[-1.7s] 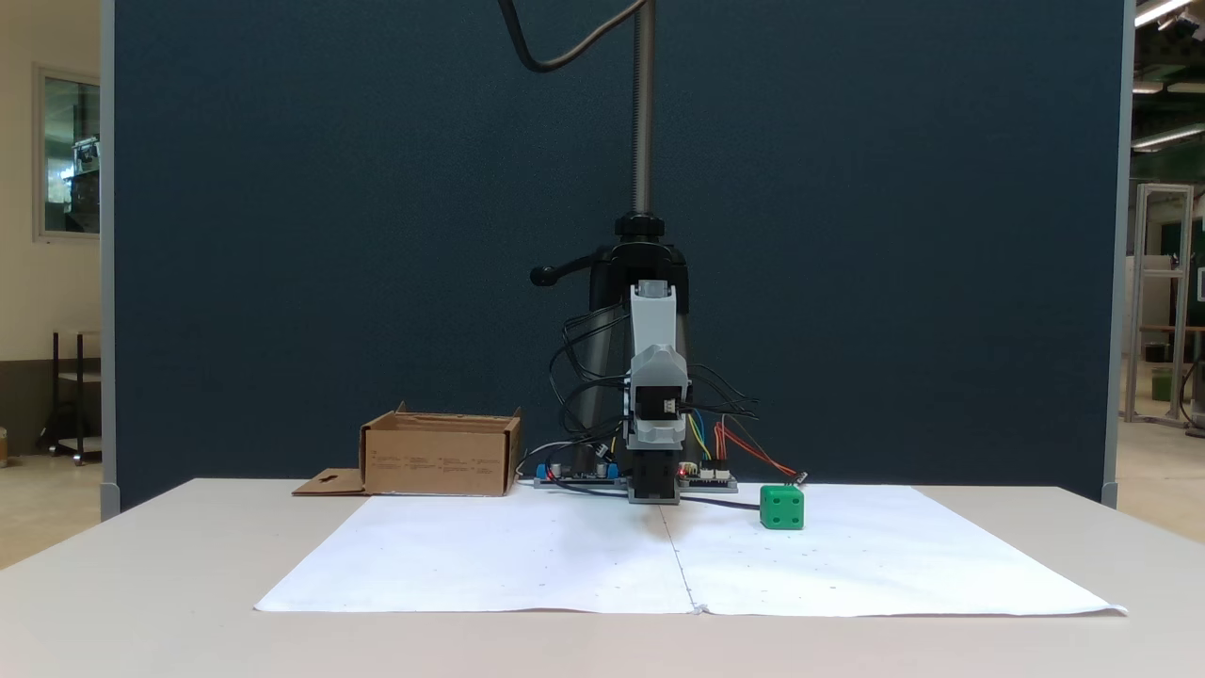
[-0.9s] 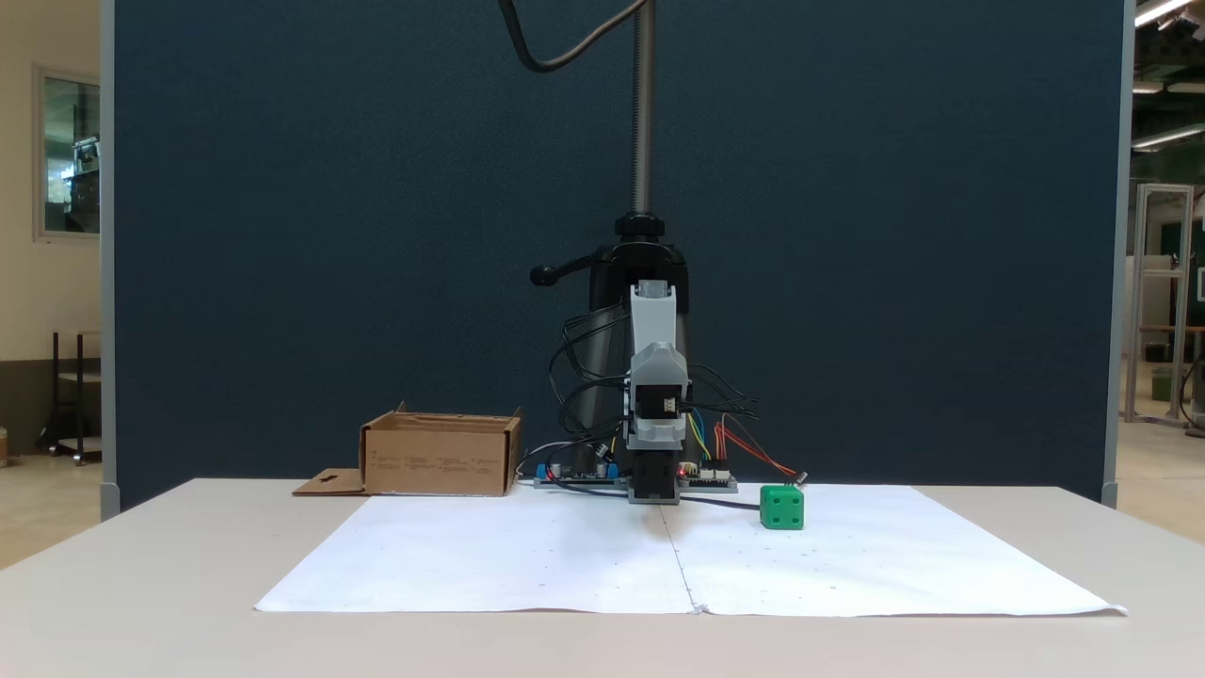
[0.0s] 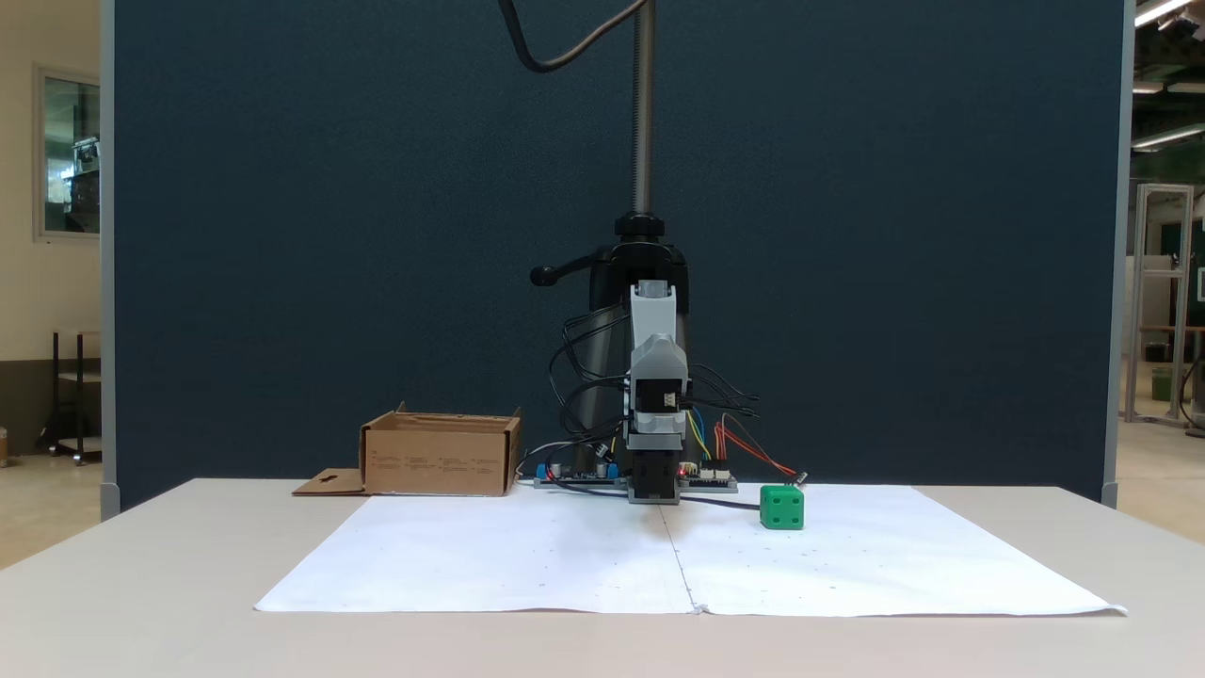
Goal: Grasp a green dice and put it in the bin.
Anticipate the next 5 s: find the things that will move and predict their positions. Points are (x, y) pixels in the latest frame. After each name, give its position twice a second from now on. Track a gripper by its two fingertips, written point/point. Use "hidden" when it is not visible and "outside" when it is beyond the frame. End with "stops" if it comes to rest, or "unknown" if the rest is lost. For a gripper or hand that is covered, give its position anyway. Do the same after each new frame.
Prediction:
grey robot gripper: (659, 363)/(659, 414) (659, 371)/(658, 407) (659, 379)/(657, 399) (655, 406)/(652, 433) (671, 416)/(666, 429) (701, 417)/(695, 423) (721, 417)/(714, 419) (725, 414)/(719, 415) (730, 411)/(724, 411) (746, 427)/(740, 426) (766, 448)/(759, 446)

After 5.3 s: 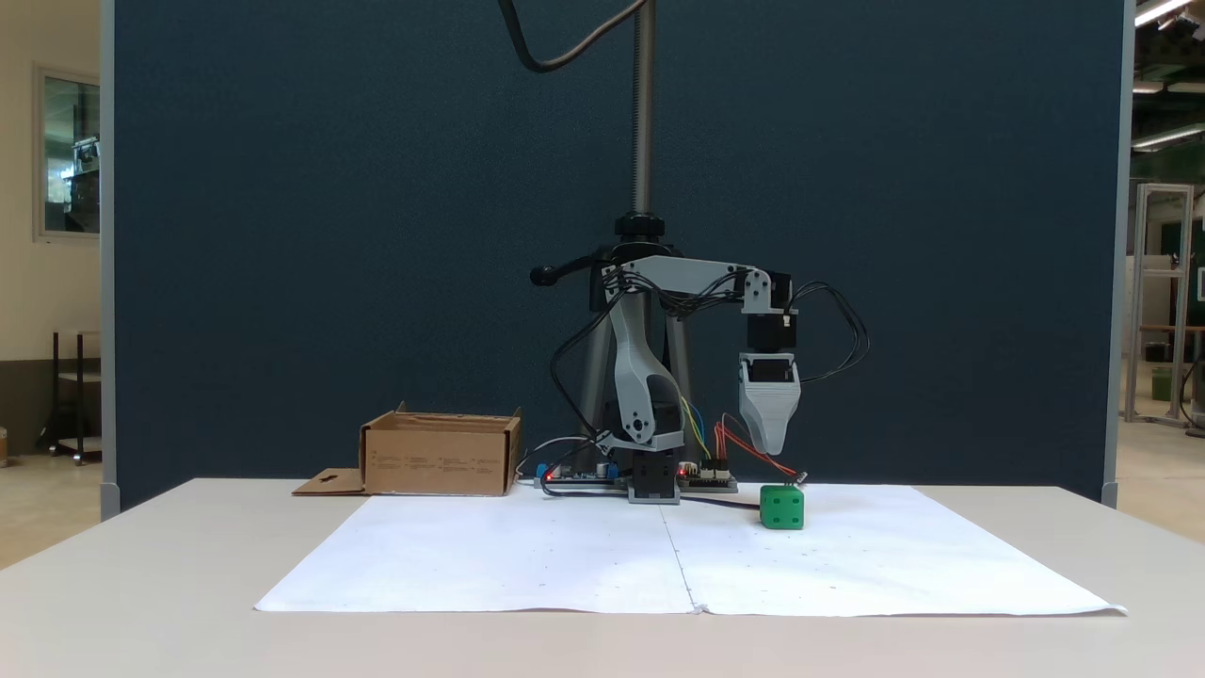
grey robot gripper: (772, 454)/(763, 452) (781, 463)/(770, 460) (793, 473)/(780, 469) (795, 475)/(781, 471) (800, 476)/(785, 473) (787, 490)/(774, 484) (781, 491)/(768, 486) (773, 493)/(762, 487) (780, 507)/(767, 500) (791, 524)/(776, 515) (788, 528)/(776, 519)

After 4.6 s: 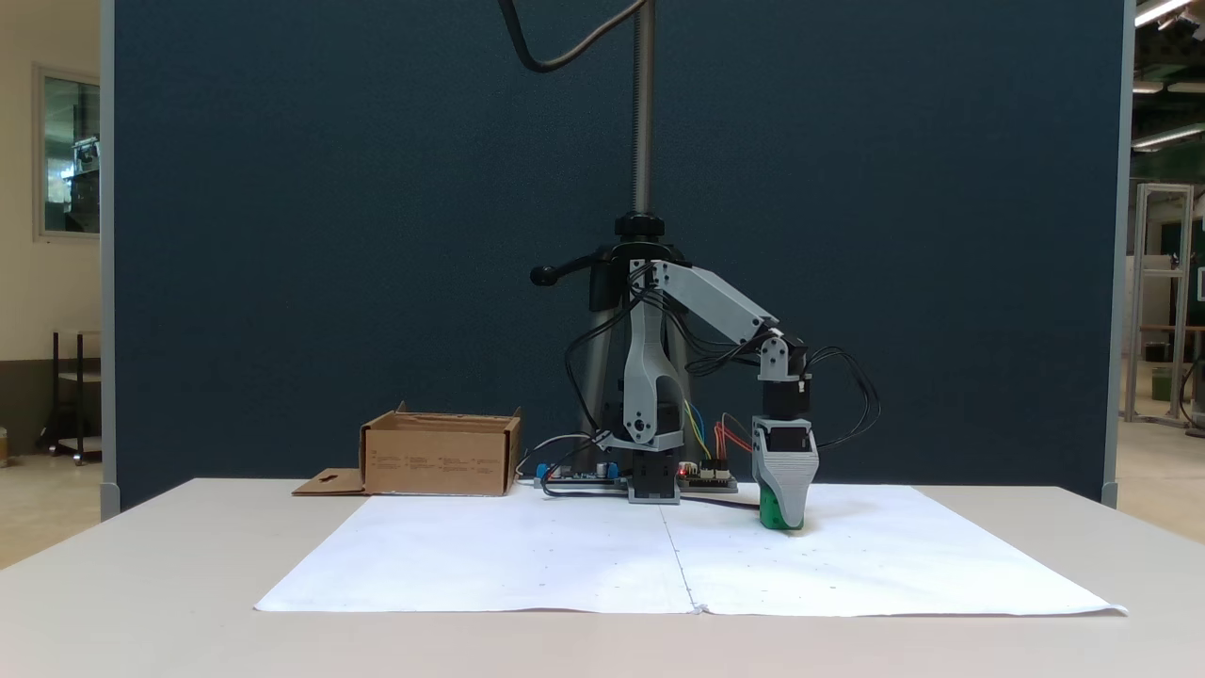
green dice: (781, 507) (781, 507) (780, 507) (776, 507) (737, 434) (624, 395) (501, 363) hidden hidden hidden hidden
grey robot gripper: (793, 527)/(778, 518) (787, 528)/(775, 519) (780, 529)/(773, 519) (774, 529)/(768, 520) (721, 454)/(745, 446) (596, 412)/(642, 413) (471, 374)/(518, 385) (407, 356)/(454, 377) (378, 356)/(433, 386) (350, 356)/(412, 395) (473, 303)/(514, 372)

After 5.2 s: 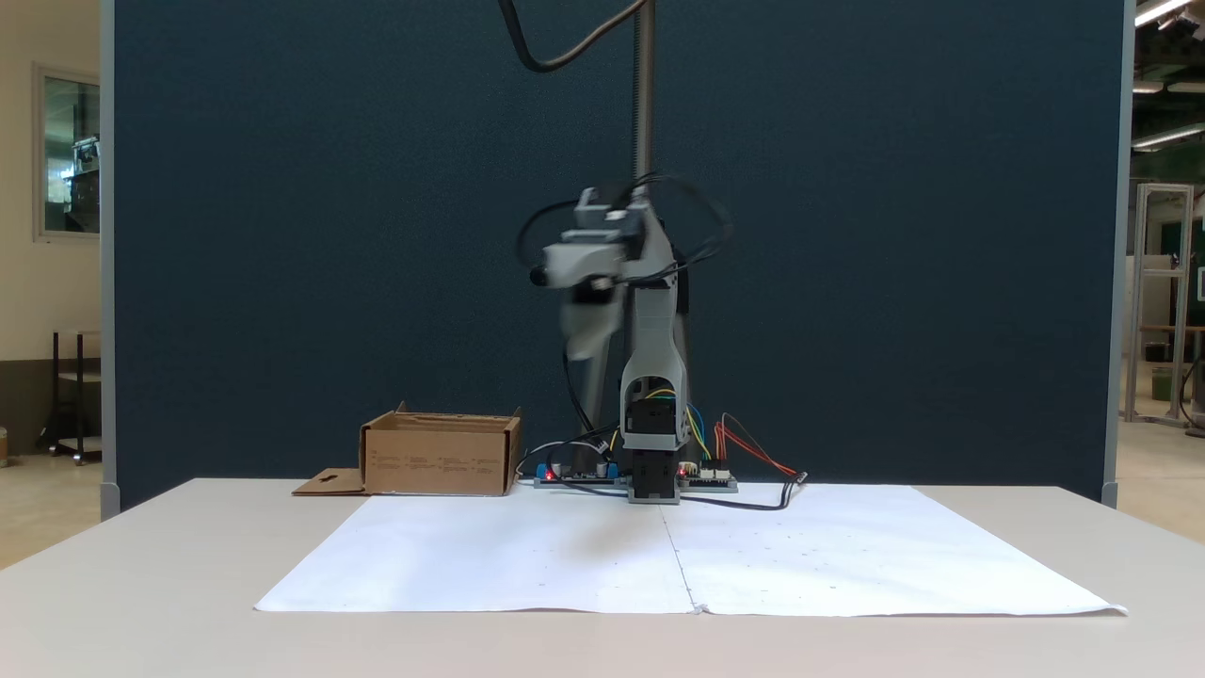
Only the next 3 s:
grey robot gripper: (546, 277)/(574, 358) (635, 254)/(640, 332) (666, 282)/(662, 356) (658, 385)/(657, 459) (658, 402)/(657, 473) (663, 345)/(659, 407) (665, 316)/(662, 383)

